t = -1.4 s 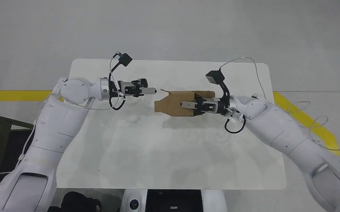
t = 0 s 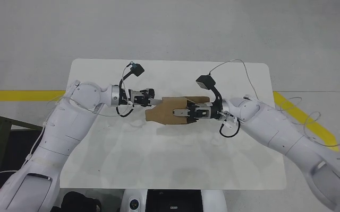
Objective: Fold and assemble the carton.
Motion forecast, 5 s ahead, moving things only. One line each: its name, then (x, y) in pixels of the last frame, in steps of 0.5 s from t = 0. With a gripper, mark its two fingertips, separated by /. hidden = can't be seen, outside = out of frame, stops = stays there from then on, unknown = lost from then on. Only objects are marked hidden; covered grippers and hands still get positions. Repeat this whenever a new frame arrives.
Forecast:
brown cardboard carton: (175, 110) (178, 107) (181, 104) (184, 101) (181, 102) (178, 103) (177, 104) (177, 105) (177, 107) stops
robot's left gripper: (153, 95)/(163, 103) (150, 92)/(159, 99) (153, 95)/(162, 105) (149, 92)/(160, 99) (150, 94)/(161, 101) (153, 97)/(163, 105) (155, 97)/(165, 105) (148, 90)/(157, 102) (142, 89)/(150, 109) (137, 88)/(146, 111) (135, 88)/(144, 115)
robot's right gripper: (173, 112)/(173, 112) (183, 102)/(183, 102) (186, 101)/(186, 101) (181, 101)/(181, 101) (174, 103)/(174, 103) (170, 104)/(170, 104) (171, 104)/(171, 104) (177, 104)/(177, 104) (170, 105)/(170, 106) (169, 105)/(170, 107) (173, 107)/(175, 106)

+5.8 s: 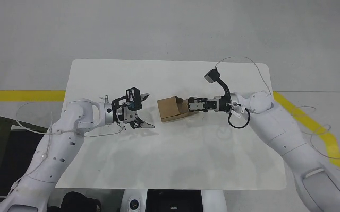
robot's left gripper: (148, 95)/(153, 129) (151, 94)/(156, 128) (151, 94)/(156, 128) (149, 94)/(157, 127) (156, 94)/(163, 126) (160, 93)/(167, 123) (159, 91)/(166, 121) (163, 94)/(168, 124) stops
robot's right gripper: (190, 106)/(186, 104) (193, 109)/(193, 100) (190, 104)/(192, 100) (190, 105)/(190, 105) (190, 113)/(190, 113) (186, 110)/(186, 110) (189, 114)/(189, 114) (184, 116)/(184, 116) (178, 112)/(178, 112) (178, 112)/(178, 112) (187, 108)/(187, 108)

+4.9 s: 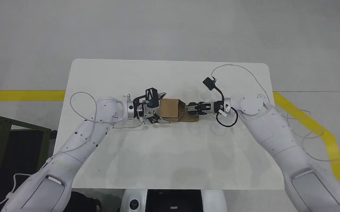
brown cardboard carton: (176, 111) (175, 110) (175, 111) (174, 112) (174, 112) (176, 112) (176, 112) (176, 112) (173, 111) (170, 111) (168, 111)
robot's right gripper: (186, 109)/(186, 109) (183, 109)/(183, 109) (176, 112)/(176, 112) (171, 113)/(171, 113) (176, 111)/(176, 111) (191, 108)/(192, 108) (197, 114)/(200, 115) (190, 116)/(194, 118) (184, 112)/(187, 113) (178, 113)/(181, 114) (175, 112)/(177, 114)

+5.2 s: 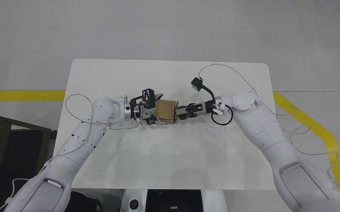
robot's left gripper: (162, 95)/(166, 125) (162, 95)/(166, 125) (161, 95)/(166, 125) (162, 95)/(166, 126) (162, 96)/(166, 126) (158, 93)/(163, 123) (138, 77)/(148, 107) (116, 59)/(132, 87) (101, 45)/(121, 73) (98, 43)/(119, 71) (98, 43)/(119, 71)
robot's right gripper: (175, 112)/(177, 113) (176, 111)/(178, 112) (174, 111)/(176, 112) (171, 112)/(174, 112) (173, 111)/(176, 112) (181, 109)/(183, 110) (198, 101)/(199, 96) (223, 87)/(230, 71) (238, 74)/(257, 55) stops

